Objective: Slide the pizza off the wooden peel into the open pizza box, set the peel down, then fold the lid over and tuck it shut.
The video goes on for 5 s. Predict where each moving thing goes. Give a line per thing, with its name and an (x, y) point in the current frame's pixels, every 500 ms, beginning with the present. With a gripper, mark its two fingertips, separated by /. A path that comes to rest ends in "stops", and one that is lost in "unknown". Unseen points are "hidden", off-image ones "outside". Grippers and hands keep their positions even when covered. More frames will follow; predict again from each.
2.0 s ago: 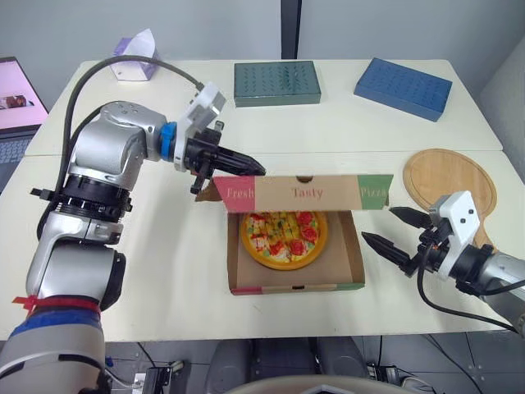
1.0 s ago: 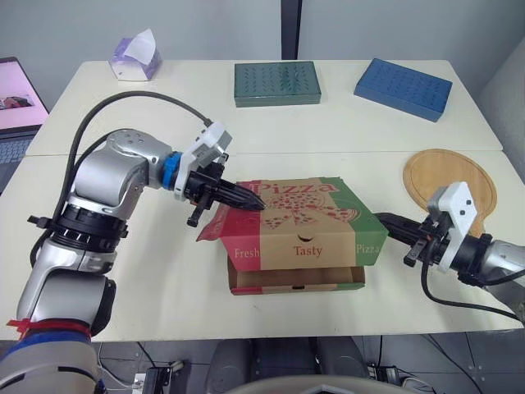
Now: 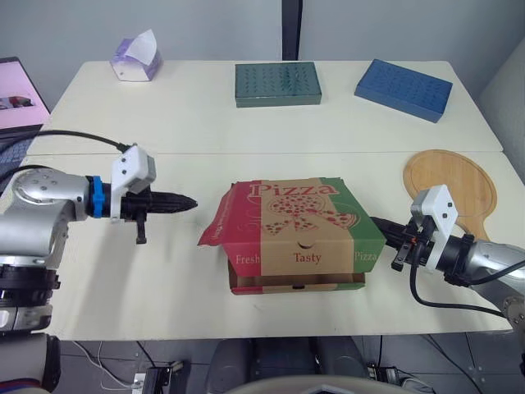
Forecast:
cardboard pizza box: (296, 235) (296, 235) (300, 235) (299, 235) (299, 235) (299, 235) (300, 234) (301, 232) (302, 229) (303, 223) (304, 217)
left gripper: (197, 203)/(197, 205) (212, 218)/(211, 221) (216, 208)/(224, 224) (210, 205)/(220, 226) (206, 207)/(218, 235) (195, 206)/(220, 242) (215, 203)/(228, 231) (228, 205)/(231, 210) (231, 194)/(234, 199) (235, 186)/(239, 191) (240, 177)/(245, 182)
right gripper: (368, 217)/(367, 220) (368, 217)/(367, 220) (370, 217)/(369, 221) (371, 218)/(369, 221) (371, 217)/(369, 221) (372, 216)/(370, 220) (372, 216)/(370, 219) (373, 214)/(371, 217) (373, 209)/(371, 213) (371, 203)/(369, 207) (368, 197)/(367, 201)

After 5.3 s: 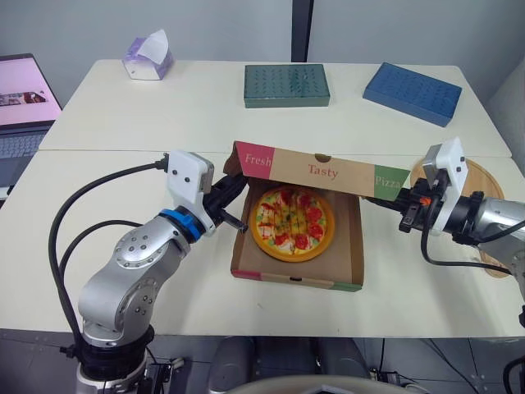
cardboard pizza box: (304, 213) (303, 218) (302, 223) (301, 225) (299, 227) (299, 227) (297, 229) stops
left gripper: (243, 172)/(248, 177) (239, 181)/(244, 186) (235, 189)/(241, 195) (222, 210)/(234, 224) (208, 231)/(226, 253) (229, 158)/(230, 163) (271, 199)/(270, 202) (278, 214)/(277, 217) (281, 219)/(280, 222) (283, 231)/(282, 234) (280, 241)/(278, 244)
right gripper: (367, 193)/(365, 197) (369, 191)/(367, 195) (372, 190)/(370, 193) (372, 197)/(370, 202) (373, 204)/(371, 212) (373, 204)/(371, 212) (368, 230)/(367, 233) (376, 235)/(375, 237) (358, 233)/(352, 269) (348, 225)/(341, 269) (365, 231)/(355, 273)

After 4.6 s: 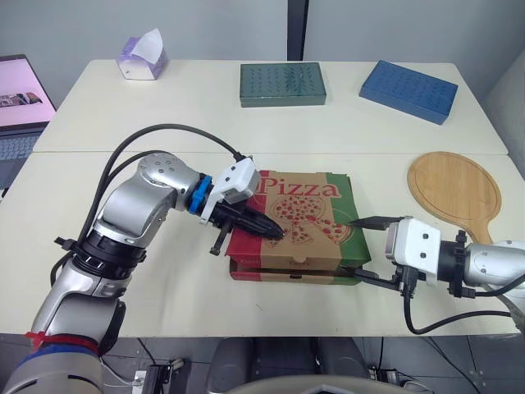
cardboard pizza box: (297, 228) (295, 231) (295, 230) (295, 230) (293, 224) (292, 219) stops
left gripper: (284, 234)/(282, 237) (279, 243)/(277, 246) (278, 241)/(276, 245) (277, 240)/(276, 243) (278, 240)/(276, 243) (280, 233)/(278, 236) (279, 233)/(277, 236) (279, 231)/(277, 235) (278, 236)/(276, 240) (277, 238)/(276, 241) (250, 223)/(248, 227)
right gripper: (346, 223)/(340, 267) (370, 233)/(359, 275) (361, 233)/(352, 280) (351, 233)/(345, 285) (345, 215)/(336, 263) (346, 201)/(334, 247) (348, 207)/(335, 252) (341, 194)/(328, 240) (340, 209)/(327, 253) (339, 208)/(327, 252) (317, 232)/(316, 235)

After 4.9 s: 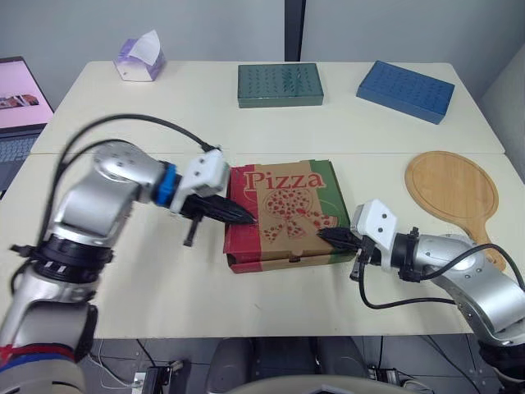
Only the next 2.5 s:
left gripper: (256, 219)/(254, 222) (225, 240)/(223, 243) (234, 238)/(232, 241) (242, 237)/(241, 240) (241, 228)/(241, 231) (224, 208)/(226, 211)
right gripper: (317, 231)/(317, 235) (315, 232)/(315, 236) (315, 234)/(315, 237) (315, 235)/(315, 238) (326, 230)/(326, 233) (353, 214)/(352, 218)

